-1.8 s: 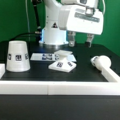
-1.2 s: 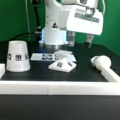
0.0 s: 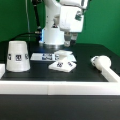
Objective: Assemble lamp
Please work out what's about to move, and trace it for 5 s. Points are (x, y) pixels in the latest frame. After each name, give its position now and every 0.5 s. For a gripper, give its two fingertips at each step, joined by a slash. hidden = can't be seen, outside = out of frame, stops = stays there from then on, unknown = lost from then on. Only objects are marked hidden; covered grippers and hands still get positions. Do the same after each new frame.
white lamp base: (63, 62) (63, 62) (63, 62) (63, 62) (63, 62) (63, 62) (63, 62) (63, 62) (66, 67) (69, 70) (73, 70)
gripper: (68, 46)/(72, 44) (66, 46)/(69, 44) (67, 46)/(72, 44) (66, 47)/(71, 45) (62, 51)/(68, 48) (61, 55)/(67, 52) (62, 55)/(66, 53) (62, 55)/(66, 53) (64, 59)/(69, 56) (67, 61)/(72, 59) (69, 61)/(80, 60)

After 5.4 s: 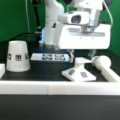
white lamp base: (79, 72) (87, 73) (94, 75) (96, 75) stops
gripper: (74, 62)/(87, 61) (79, 63)/(94, 63) (89, 66)/(105, 66) (88, 66)/(106, 66) (86, 62)/(107, 62) (90, 51)/(109, 52) (94, 51)/(112, 51) (100, 49)/(116, 49) (97, 51)/(113, 51) (92, 53)/(108, 53) (94, 51)/(109, 53)

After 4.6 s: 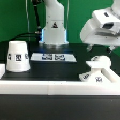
white lamp bulb: (101, 62) (101, 62) (101, 62) (101, 62) (101, 62) (102, 62) (102, 62) (97, 53) (94, 46) (95, 40) (96, 36)
gripper: (91, 52)/(107, 52) (94, 51)/(109, 53) (94, 52)/(110, 52) (94, 53)/(111, 51) (95, 57)/(112, 56) (95, 63)/(111, 62) (96, 64)/(110, 63) (92, 58)/(106, 57) (86, 45)/(101, 44) (86, 43)/(102, 42) (88, 36)/(105, 35)

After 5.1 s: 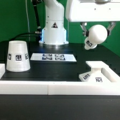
white lamp bulb: (96, 36) (102, 37) (102, 40) (103, 41) (104, 42) (104, 44) (103, 45) (103, 48) (103, 49) (102, 49) (98, 49)
gripper: (88, 36)/(105, 35) (94, 33)/(111, 33) (94, 35)/(110, 36) (95, 36)/(112, 37) (96, 37)/(113, 38) (96, 38)/(113, 39) (95, 39)/(112, 40) (96, 43)/(112, 44) (96, 43)/(112, 44) (94, 44)/(112, 45) (92, 37)/(111, 39)

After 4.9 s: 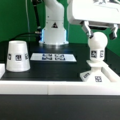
white lamp bulb: (98, 49) (100, 49) (100, 49) (100, 49) (99, 49) stops
gripper: (92, 37)/(111, 39) (91, 39)/(109, 41) (90, 44)/(108, 43) (91, 45)/(109, 43) (90, 44)/(108, 43) (90, 44)/(108, 44) (90, 43)/(108, 45) (90, 43)/(109, 46) (89, 44)/(113, 45) (89, 45)/(110, 45) (93, 46)/(108, 44)

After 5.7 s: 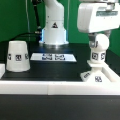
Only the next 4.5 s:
gripper: (95, 46)/(104, 44) (91, 45)/(107, 45) (89, 45)/(108, 46) (92, 44)/(109, 47) (93, 45)/(108, 48) (92, 45)/(114, 47) (92, 45)/(115, 45) (93, 47)/(110, 44) (98, 48)/(105, 44) (101, 49)/(102, 45)

